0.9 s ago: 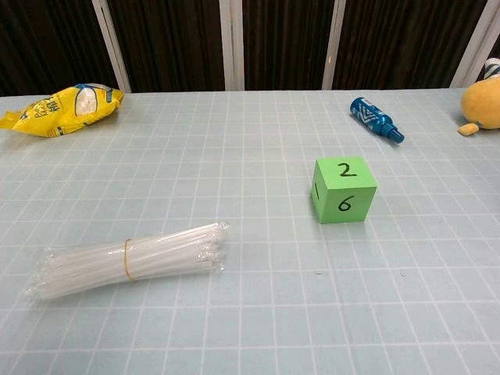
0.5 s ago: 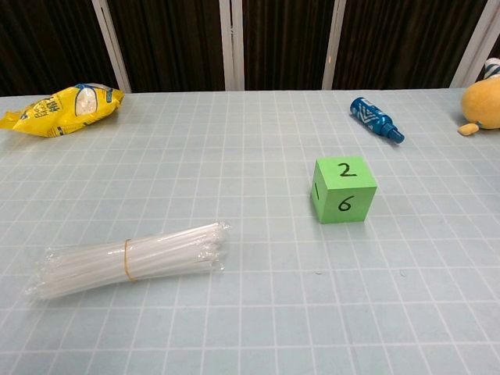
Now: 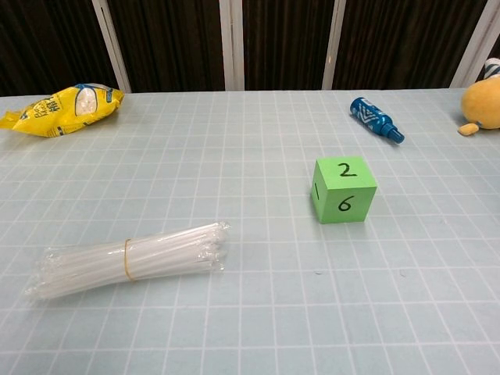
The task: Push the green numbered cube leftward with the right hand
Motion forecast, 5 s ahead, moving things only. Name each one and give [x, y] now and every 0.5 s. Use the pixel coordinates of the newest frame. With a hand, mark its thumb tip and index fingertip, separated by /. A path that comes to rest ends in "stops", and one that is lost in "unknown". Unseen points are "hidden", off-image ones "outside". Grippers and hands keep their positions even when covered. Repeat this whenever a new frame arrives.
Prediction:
green numbered cube: [343, 190] [343, 190] [343, 190] [343, 190] [343, 190] [344, 190] [346, 192] [348, 198] [348, 204] [348, 206] [339, 213]
right robot hand: outside outside [481, 152]/[399, 104] [427, 163]/[355, 135] [421, 167]/[356, 148] [417, 171]/[356, 158] [419, 174]/[358, 162] [430, 183]/[367, 169] [443, 191]/[373, 180] [462, 202]/[386, 197] [466, 223]/[378, 218]

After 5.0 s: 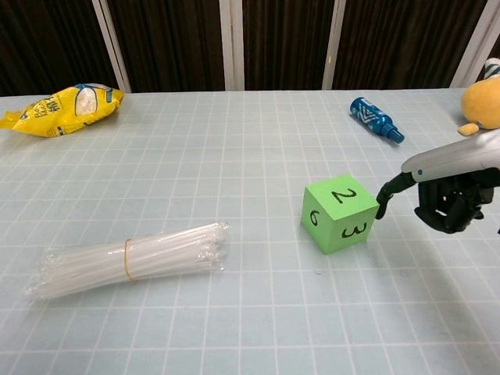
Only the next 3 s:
green numbered cube: [339, 213] [320, 218] [304, 220] [292, 216] [281, 213] [289, 216] [289, 216]
right robot hand: [466, 223]/[378, 218] [429, 242]/[349, 235] [394, 256]/[321, 247] [356, 255]/[291, 247] [330, 257]/[270, 248] [366, 256]/[300, 250] [492, 256]/[405, 230]

